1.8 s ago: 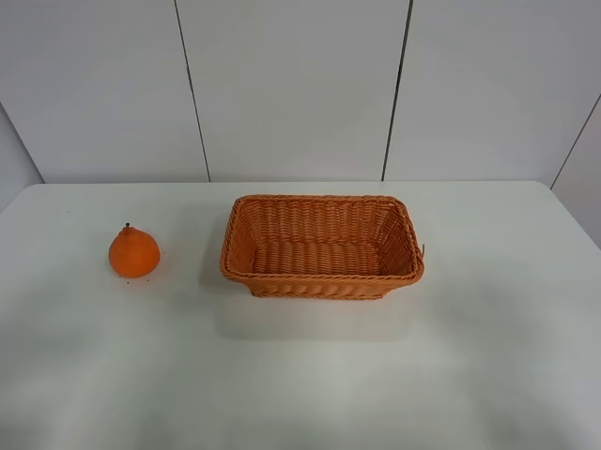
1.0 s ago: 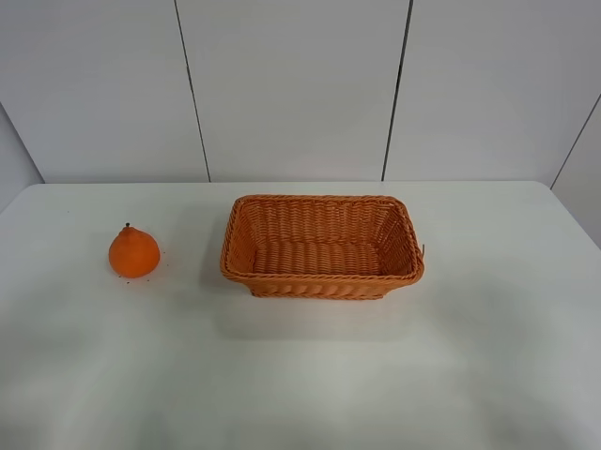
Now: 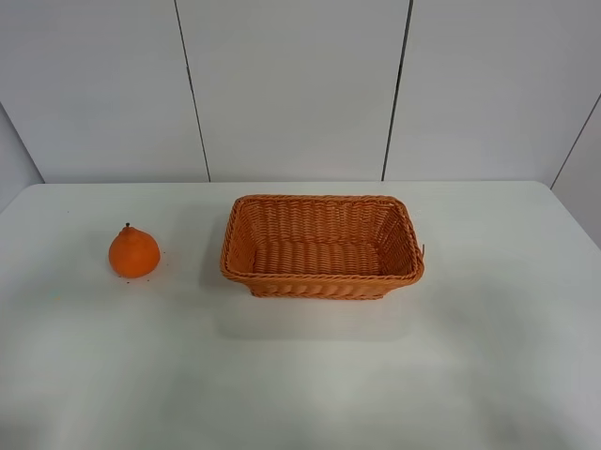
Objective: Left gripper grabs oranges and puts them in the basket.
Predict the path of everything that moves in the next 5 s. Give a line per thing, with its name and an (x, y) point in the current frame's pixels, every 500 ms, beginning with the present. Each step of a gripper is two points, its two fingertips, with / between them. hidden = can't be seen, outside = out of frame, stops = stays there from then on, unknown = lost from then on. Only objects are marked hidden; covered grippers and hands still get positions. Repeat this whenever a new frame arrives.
orange with stem: (134, 252) (134, 252) (134, 252) (133, 252) (133, 252) (133, 250) (127, 238) (122, 201) (185, 173) (285, 187) (323, 226)
left gripper: outside outside (148, 243)/(142, 217) (151, 253)/(147, 227) (146, 260)/(153, 237) (136, 255)/(152, 235) (124, 240)/(144, 219) (120, 204)/(135, 180) (183, 181)/(194, 154) (282, 193)/(301, 173) (319, 228)/(343, 216)

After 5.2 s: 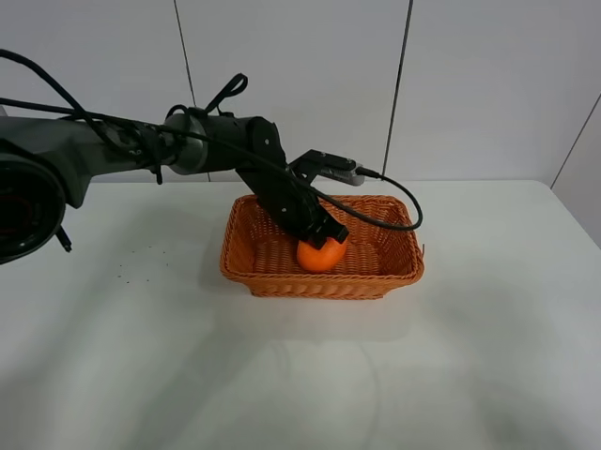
left gripper: (319, 247)/(343, 236) (323, 248)/(343, 236) (337, 251)/(343, 228) (336, 223)/(342, 196) (302, 169)/(311, 137) (231, 154)/(239, 121) (117, 150)/(123, 115) outside outside outside outside

